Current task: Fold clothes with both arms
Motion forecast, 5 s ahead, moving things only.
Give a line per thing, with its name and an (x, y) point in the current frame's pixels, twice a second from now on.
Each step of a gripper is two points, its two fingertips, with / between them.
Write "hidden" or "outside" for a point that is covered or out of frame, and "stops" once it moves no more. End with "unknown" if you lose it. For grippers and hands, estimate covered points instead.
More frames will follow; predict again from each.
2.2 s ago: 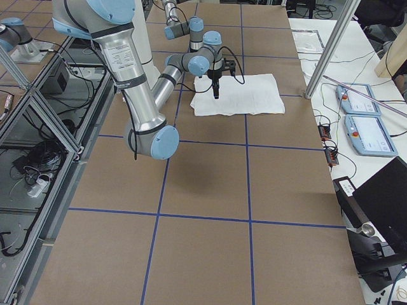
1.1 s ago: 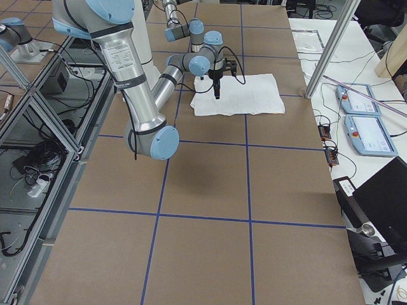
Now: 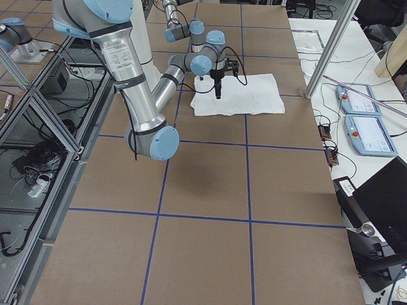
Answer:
robot's right gripper: (218, 87)/(218, 98) (218, 87)/(218, 99) (215, 88)/(212, 99) (206, 94)/(199, 103) (205, 96)/(195, 104) (203, 100)/(193, 108) (201, 102)/(191, 109) stops

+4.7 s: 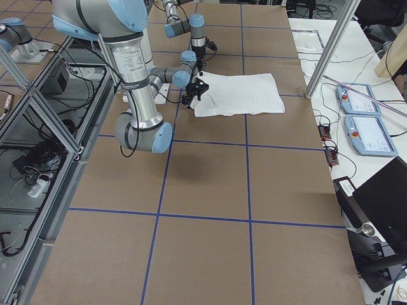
white cloth garment: (237, 95) (237, 95) (237, 95) (237, 95) (236, 94) (234, 93) (232, 92) (225, 91) (215, 91) (213, 91) (220, 90)
robot's left gripper: (201, 76)/(201, 76) (201, 76)/(201, 76) (201, 76)/(201, 76) (201, 76)/(201, 76) (201, 76)/(201, 76) (201, 75)/(201, 76) (198, 71)/(199, 71) (188, 64)/(188, 64) (179, 56)/(179, 56) (198, 54)/(198, 55) (215, 53)/(216, 53)
robot's right gripper: (199, 101)/(189, 108) (199, 101)/(189, 109) (198, 102)/(191, 108) (196, 104)/(193, 107) (195, 103)/(195, 103) (196, 101)/(196, 101) (195, 94)/(195, 94) (181, 80)/(181, 80) (176, 74)/(176, 75) (194, 77)/(194, 77) (215, 74)/(215, 75)

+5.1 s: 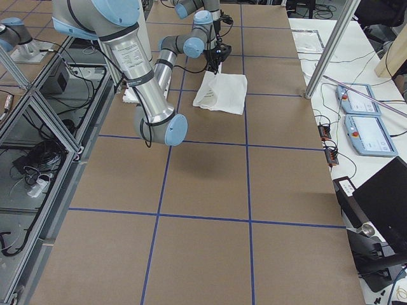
white cloth garment: (221, 90) (224, 89) (227, 89) (229, 89) (232, 90) stops
robot's left gripper: (217, 53)/(218, 54) (229, 56)/(230, 56) (239, 61)/(240, 61) (246, 67)/(246, 67) (250, 63)/(254, 65) (253, 51)/(262, 54) (254, 28)/(258, 32) (252, 3)/(251, 9) outside/(242, 1) outside/(240, 1) outside/(235, 2)
robot's right gripper: (218, 75)/(217, 75) (230, 75)/(230, 76) (241, 81)/(241, 81) (248, 88)/(247, 88) (252, 85)/(248, 89) (257, 78)/(249, 88) (272, 99)/(269, 113) (274, 153)/(280, 171) (258, 184)/(266, 206) (250, 196)/(255, 219) (250, 194)/(252, 216)

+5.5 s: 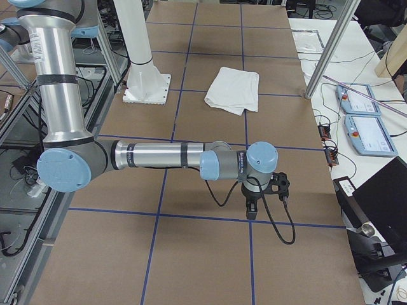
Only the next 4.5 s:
robot's right gripper: (249, 192)/(249, 214) (243, 195)/(242, 218) (235, 201)/(234, 224) (235, 198)/(235, 221) (235, 195)/(235, 218) stops

